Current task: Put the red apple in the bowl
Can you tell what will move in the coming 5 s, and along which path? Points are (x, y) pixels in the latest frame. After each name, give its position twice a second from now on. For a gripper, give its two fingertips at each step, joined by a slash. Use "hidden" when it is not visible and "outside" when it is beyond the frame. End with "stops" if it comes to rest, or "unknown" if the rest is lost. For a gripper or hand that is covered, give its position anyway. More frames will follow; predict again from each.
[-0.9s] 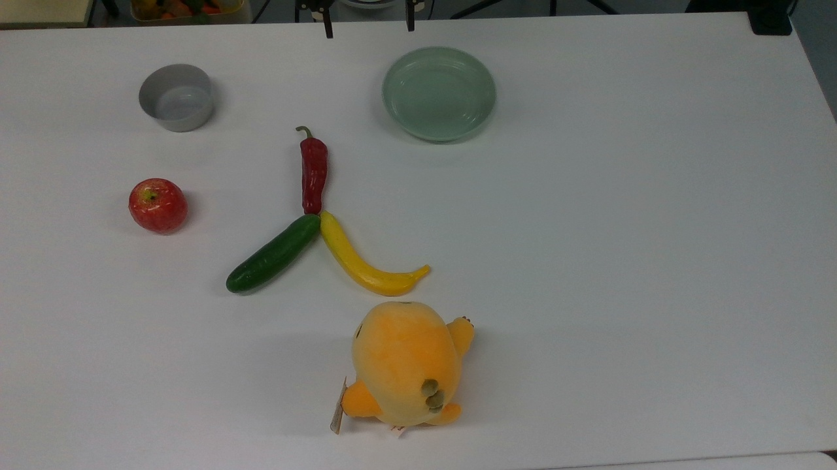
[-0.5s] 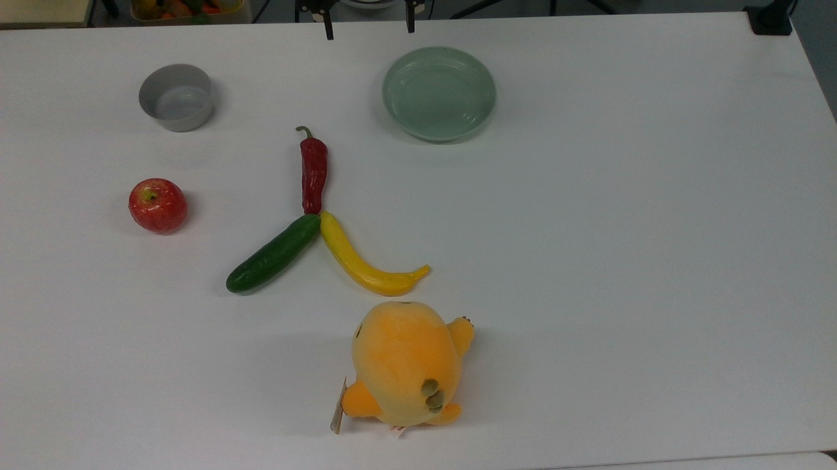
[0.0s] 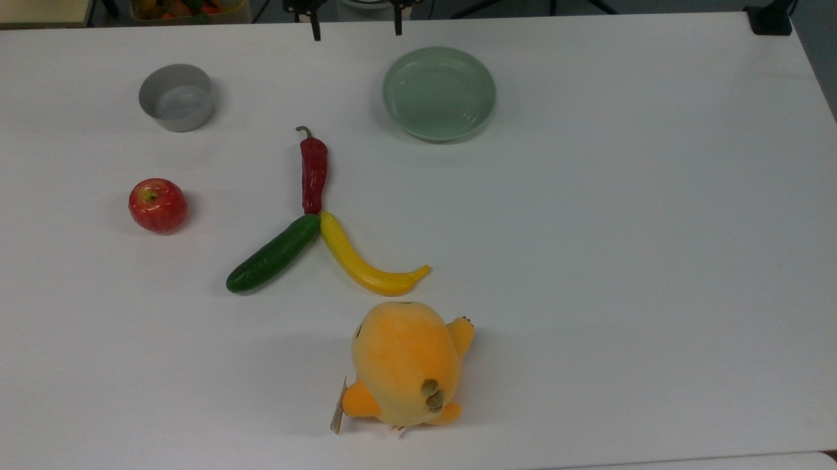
red apple: (158, 205) (158, 205) (158, 205) (158, 205) (158, 205) (158, 205) (154, 205) (148, 205) (147, 205) (141, 199) (129, 151)
gripper: (317, 34)/(391, 29) (253, 73)/(327, 75) (185, 111)/(257, 113) (151, 131)/(219, 125) (137, 180)/(202, 174) (119, 203)/(183, 200) (120, 208)/(182, 204) (115, 206)/(176, 202) (121, 206)/(174, 202) (119, 206)/(170, 200) (99, 162)/(154, 156)

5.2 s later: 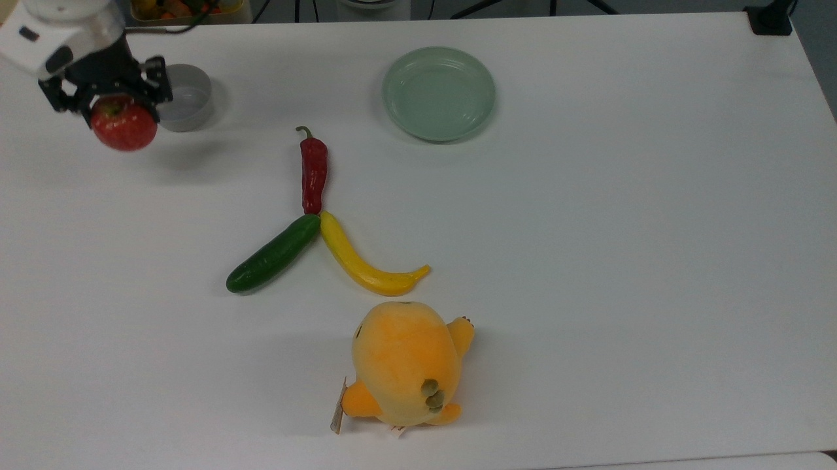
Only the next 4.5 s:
red apple: (123, 121) (140, 43) (162, 41) (171, 75) (171, 93) stops
gripper: (96, 123)/(153, 118) (116, 33)/(173, 26) (143, 35)/(193, 32) (151, 78)/(198, 79) (150, 91)/(195, 94) (145, 89)/(198, 92) (135, 70)/(193, 77) (187, 18)/(255, 22) (295, 25)/(366, 25) (295, 46)/(365, 39)

